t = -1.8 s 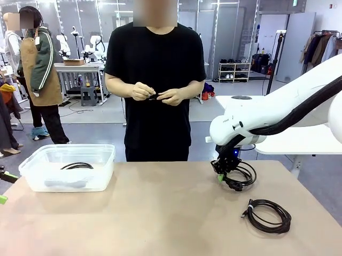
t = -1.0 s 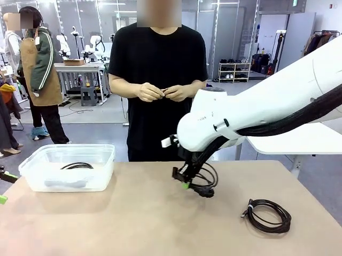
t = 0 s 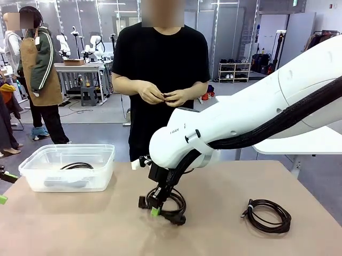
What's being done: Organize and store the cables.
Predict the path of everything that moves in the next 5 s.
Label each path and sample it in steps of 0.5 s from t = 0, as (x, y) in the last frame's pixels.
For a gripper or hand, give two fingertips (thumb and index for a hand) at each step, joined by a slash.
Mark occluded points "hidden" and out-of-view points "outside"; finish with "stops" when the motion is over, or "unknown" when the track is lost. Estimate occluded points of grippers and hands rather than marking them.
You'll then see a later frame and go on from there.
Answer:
hand on the left: (163, 94)/(165, 99) (165, 95)/(167, 99) (165, 93)/(167, 97) (165, 91)/(167, 95) (163, 92)/(166, 96) (162, 93)/(165, 98) (162, 96)/(164, 101) (161, 99)/(163, 103) (161, 100)/(163, 105) stops
hand on the right: (165, 94)/(165, 99) (166, 94)/(167, 99) (167, 92)/(167, 97) (167, 91)/(167, 96) (165, 91)/(165, 96) (164, 94)/(164, 98) (164, 97)/(164, 101) (164, 101)/(165, 105) stops
robot's left gripper: (5, 201)/(16, 181) (5, 201)/(16, 181) (21, 200)/(31, 181) (72, 192)/(75, 175) (120, 191)/(111, 177) (144, 194)/(129, 180) (155, 196)/(137, 183) (154, 196)/(136, 183) (157, 209)/(143, 191) (157, 221)/(151, 200) (163, 221)/(159, 201)
robot's right gripper: (159, 209)/(151, 215) (167, 200)/(156, 209) (208, 183)/(199, 196) (263, 181)/(260, 197) (308, 179)/(311, 199) (339, 191)/outside outside stops

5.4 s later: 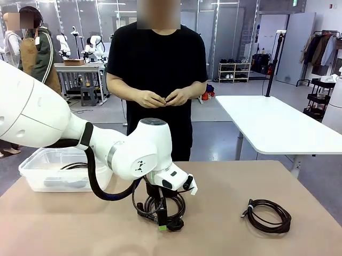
coiled black power cord: (162, 210) (162, 210) (163, 209) (160, 207) (153, 201) (145, 183) (112, 166) (87, 161) (75, 160) (71, 154) (68, 143)
coiled black USB cable: (166, 103) (166, 101) (166, 101) (168, 101) (171, 103) (175, 112) (180, 118) (185, 118) (188, 123) (187, 145) (183, 184)
hand on the left: (164, 99)/(166, 103) (163, 95)/(166, 100) (165, 97)/(167, 101) (167, 99)/(169, 104) (168, 102)/(170, 107) (170, 109)/(168, 115) (176, 112)/(173, 118) (180, 114)/(176, 119) (181, 119)/(175, 124) (165, 133)/(160, 138) (141, 139)/(138, 141)
hand on the right: (166, 100)/(167, 104) (167, 98)/(166, 102) (168, 97)/(168, 102) (171, 96)/(171, 101) (175, 97)/(175, 103) (179, 108)/(186, 114) (189, 116)/(189, 122) (193, 117)/(196, 121) (195, 123)/(201, 126) (197, 145)/(202, 149) (193, 181)/(204, 184)
robot's left gripper: (163, 227)/(160, 207) (161, 227)/(158, 207) (159, 223)/(158, 216) (159, 221)/(159, 217) (154, 216)/(154, 213) (147, 198)/(147, 194) (114, 179)/(115, 176) (77, 173)/(79, 170) (72, 176)/(74, 172) (67, 174)/(70, 171) (59, 152)/(61, 150)

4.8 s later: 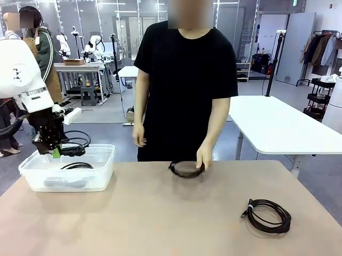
coiled black power cord: (65, 145) (71, 143) (73, 151) (73, 166) stops
coiled black USB cable: (187, 169) (179, 202) (177, 209) stops
hand on the left: (143, 145)/(141, 147) (139, 135)/(136, 137) (141, 144)/(139, 147) (146, 158)/(144, 160) (146, 161)/(143, 165) (145, 162)/(141, 166) (155, 159)/(151, 163) (165, 155)/(161, 157) (152, 151)/(149, 153) (130, 153)/(126, 156) (115, 153)/(112, 157)
hand on the right: (198, 167)/(206, 170) (189, 191)/(201, 195) (198, 172)/(202, 177) (205, 151)/(207, 155) (201, 145)/(203, 148) (202, 145)/(204, 149) (214, 149)/(216, 152) (224, 154)/(226, 157) (213, 156)/(215, 160) (185, 156)/(187, 159) (169, 157)/(171, 161)
robot's left gripper: (58, 158)/(61, 155) (66, 153)/(69, 151) (64, 157)/(72, 151) (62, 156)/(72, 149) (58, 155)/(68, 146) (59, 156)/(69, 147) (60, 155)/(70, 146) (61, 154)/(70, 145) (54, 150)/(59, 141) (36, 173)/(37, 164) (23, 188)/(22, 174)

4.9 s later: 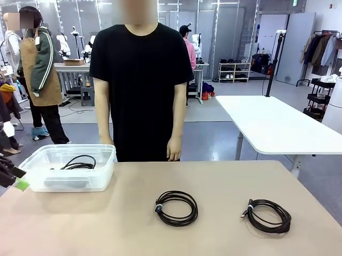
hand on the left: (114, 153)/(111, 157) (119, 154)/(117, 158) (125, 156)/(123, 160) (129, 156)/(127, 161) (131, 154)/(129, 159) (131, 156)/(129, 161) stops
hand on the right: (168, 157)/(170, 161) (174, 157)/(176, 161) (180, 157)/(182, 161) (184, 157)/(186, 161) (185, 157)/(188, 161) (185, 157)/(187, 160) stops
robot's left gripper: (26, 187)/(24, 175) (21, 189)/(22, 174) (23, 188)/(23, 172) (83, 172)/(80, 157) (137, 161)/(127, 147) (156, 170)/(140, 157) (168, 184)/(148, 174) (169, 183)/(148, 173) (166, 185)/(145, 177) (166, 194)/(144, 190) (169, 204)/(146, 200)

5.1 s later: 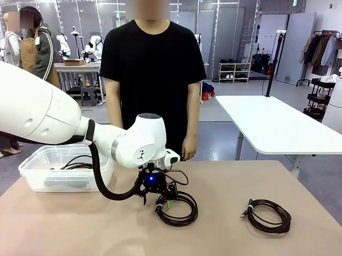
coiled black USB cable: (177, 209) (176, 210) (175, 211) (166, 206) (147, 195) (134, 191) (130, 187) (82, 150) (69, 154) (71, 163) (70, 164)
robot's left gripper: (169, 205)/(146, 202) (163, 207)/(156, 206) (163, 208)/(158, 207) (155, 205)/(150, 204) (127, 188)/(123, 187) (123, 188)/(119, 187) (118, 184)/(115, 183) (67, 146)/(64, 146) (58, 153)/(54, 153) (62, 160)/(52, 159) (66, 155)/(47, 155)

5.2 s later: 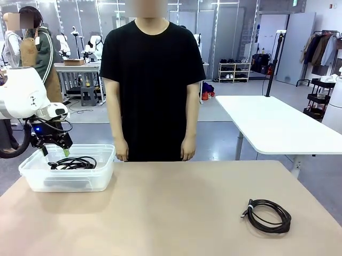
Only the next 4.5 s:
robot's left gripper: (66, 155)/(47, 154) (67, 155)/(47, 154) (67, 155)/(47, 154) (69, 150)/(49, 149) (59, 145)/(42, 140) (39, 180)/(28, 168) stops
robot's right gripper: outside outside outside outside outside outside outside (310, 170)/(312, 190) (259, 179)/(256, 198) (253, 187)/(248, 206)

